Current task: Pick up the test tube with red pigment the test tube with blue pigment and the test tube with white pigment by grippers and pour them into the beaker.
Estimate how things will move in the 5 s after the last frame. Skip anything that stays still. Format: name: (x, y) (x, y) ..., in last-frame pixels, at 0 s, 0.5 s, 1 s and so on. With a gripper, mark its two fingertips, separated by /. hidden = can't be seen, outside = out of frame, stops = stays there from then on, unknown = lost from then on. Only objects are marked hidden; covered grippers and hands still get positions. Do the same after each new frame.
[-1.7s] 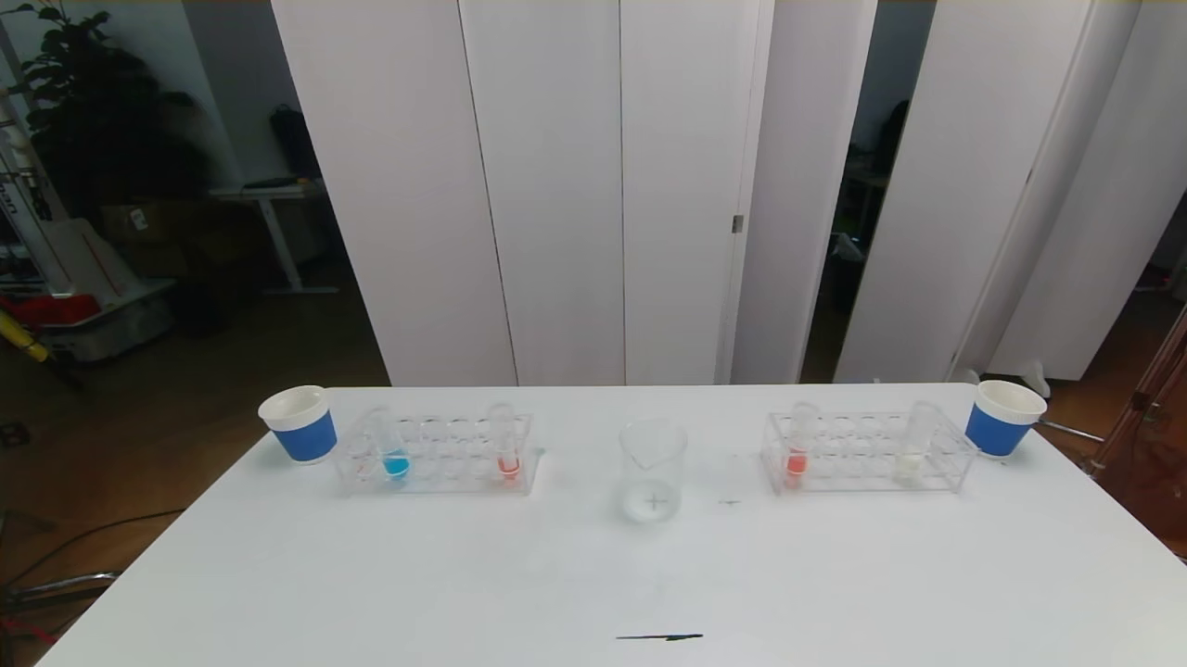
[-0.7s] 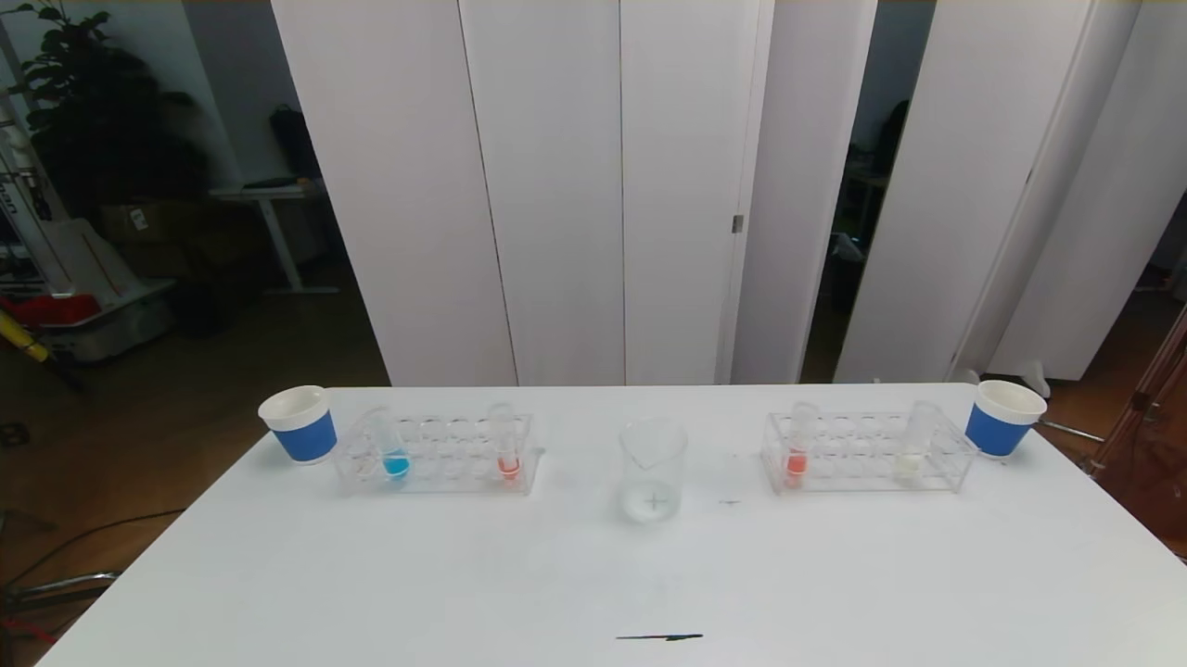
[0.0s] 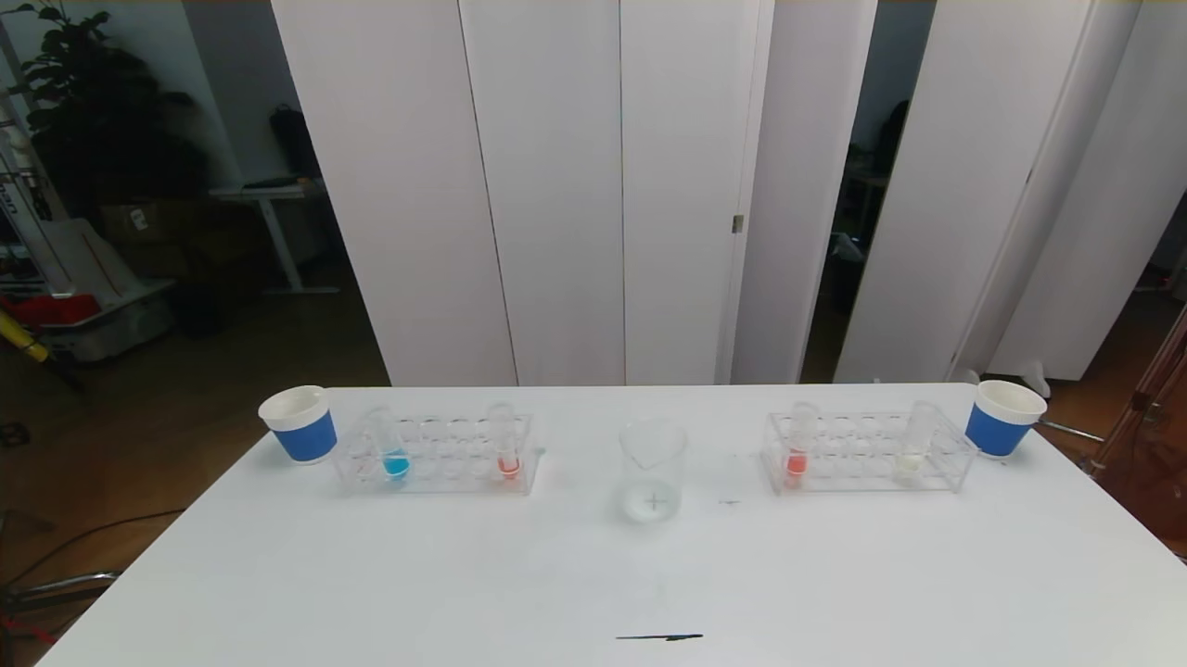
right gripper: outside outside outside outside (909, 389)/(1016, 393) (840, 423)/(938, 421) (795, 425)/(881, 420) (767, 418)/(846, 416) (753, 422)/(829, 419) (777, 415)/(815, 417) (777, 415)/(813, 417)

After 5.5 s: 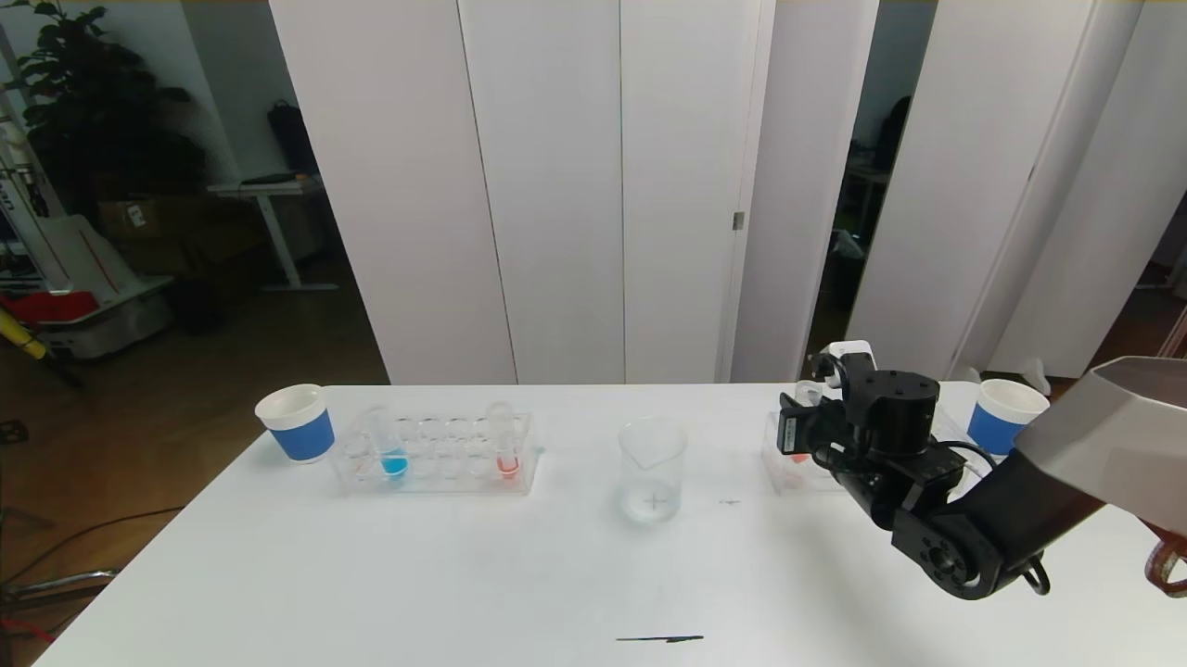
test tube with red pigment: (803, 424) (800, 362) (783, 283) (758, 291) (733, 299) (713, 312) (703, 335) (696, 338) (689, 342) (684, 340) (681, 336)
right gripper: (781, 396)/(818, 398) (779, 334)/(817, 337) (757, 256)/(796, 256) (728, 271)/(764, 261) (698, 286)/(733, 267) (675, 308)/(702, 281) (662, 343)/(673, 311) (658, 347)/(666, 317) (654, 352)/(659, 324) stops

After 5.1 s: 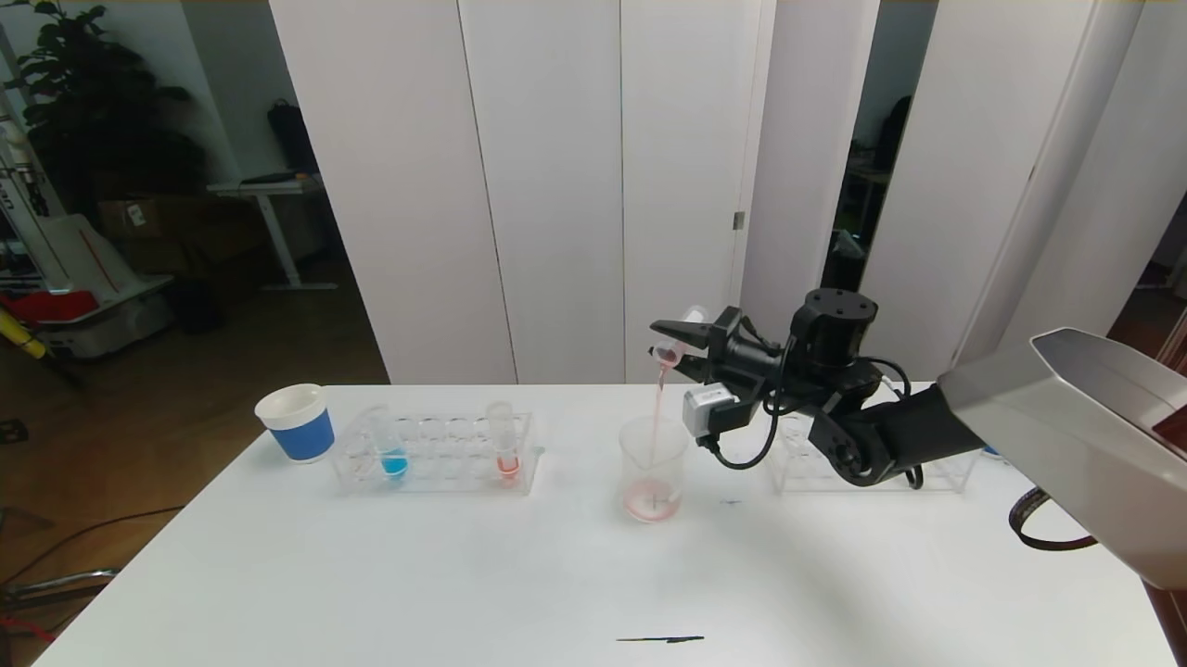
test tube with red pigment: (681, 335) (675, 324) (673, 317) (703, 280) (733, 258) (761, 271) (813, 270) (964, 221) (1095, 239) (1059, 311) (1033, 352)
right gripper: (649, 350)/(651, 324) (645, 340)/(645, 316) (644, 333)/(644, 311) (678, 283)/(682, 252) (705, 255)/(721, 225) (730, 261)/(762, 248) (786, 247)/(822, 246) (933, 197)/(972, 197) (1062, 218)/(1100, 220) (1031, 290)/(1068, 292) (1008, 329)/(1045, 330)

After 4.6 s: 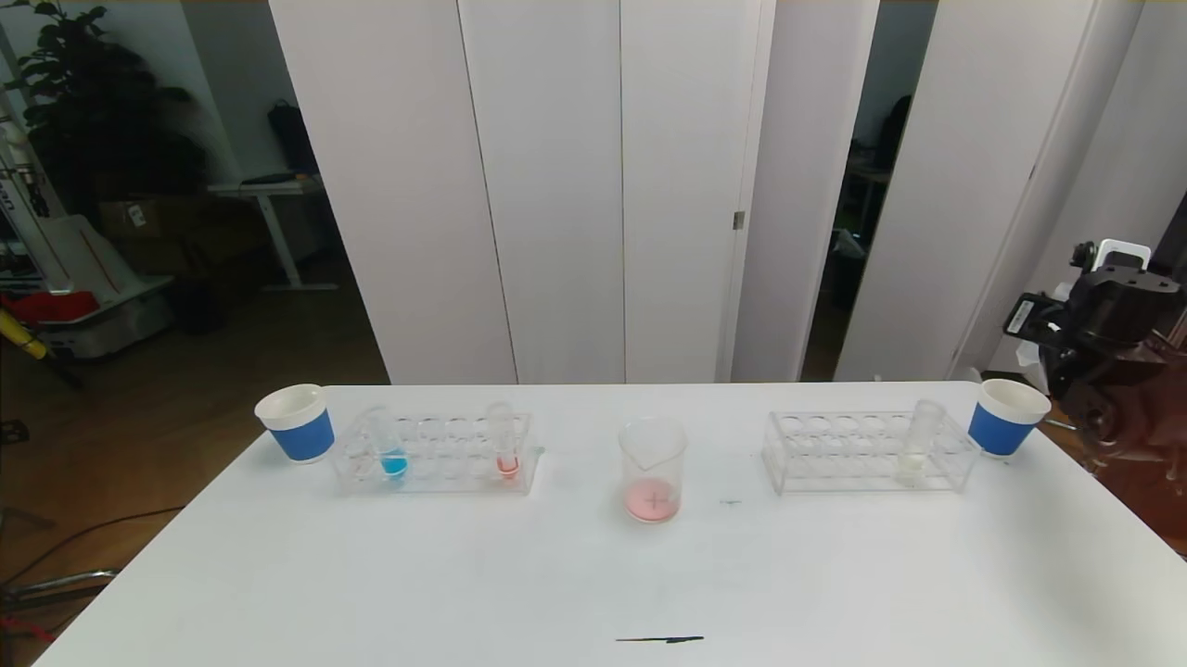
test tube with red pigment: (1048, 326) (1029, 359) (1011, 391) (1003, 407) stops
right gripper: (1020, 306)/(1057, 308) (1005, 334)/(1042, 335) (991, 363)/(1026, 363) (982, 373)/(1032, 372) (995, 346)/(1061, 347) (1011, 321)/(1081, 324) outside outside outside outside outside

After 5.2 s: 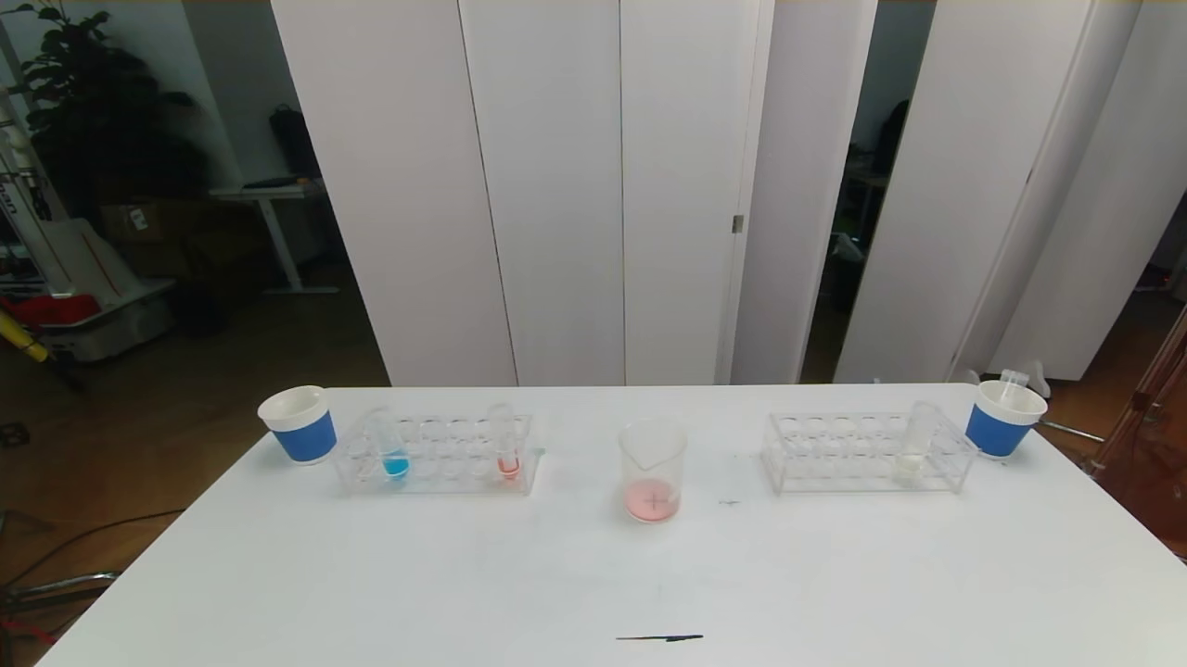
left gripper: outside outside outside outside outside outside outside (301, 436)/(395, 434) (327, 429)/(410, 426) (339, 419)/(414, 416) (347, 424)/(419, 419)

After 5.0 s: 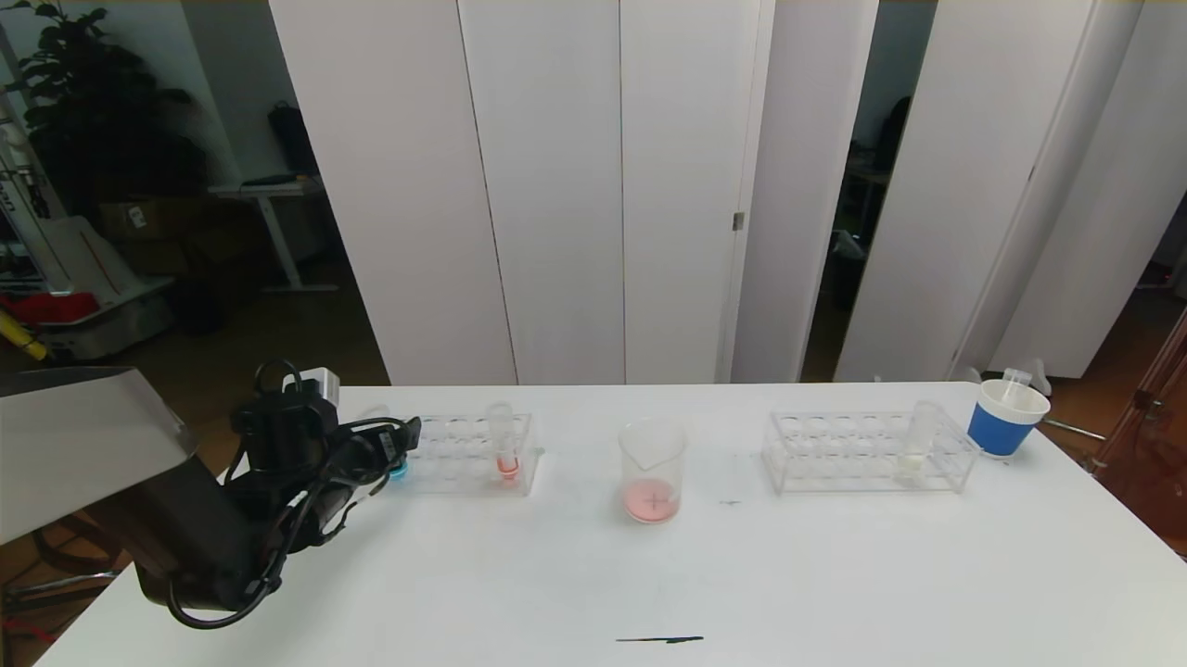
test tube with blue pigment: (388, 446) (386, 446) (385, 444) (384, 441) (383, 422) (374, 372) (376, 302) (440, 275) (521, 313) (573, 333) (591, 350)
left gripper: (347, 424)/(419, 419) (369, 429)/(400, 427) (371, 427)/(399, 425) (371, 424)/(399, 423) (369, 407)/(398, 405) (360, 357)/(392, 355) (364, 286)/(401, 283) (430, 257)/(469, 261) (512, 291)/(551, 310) (572, 309)/(602, 337) (600, 326)/(615, 359)

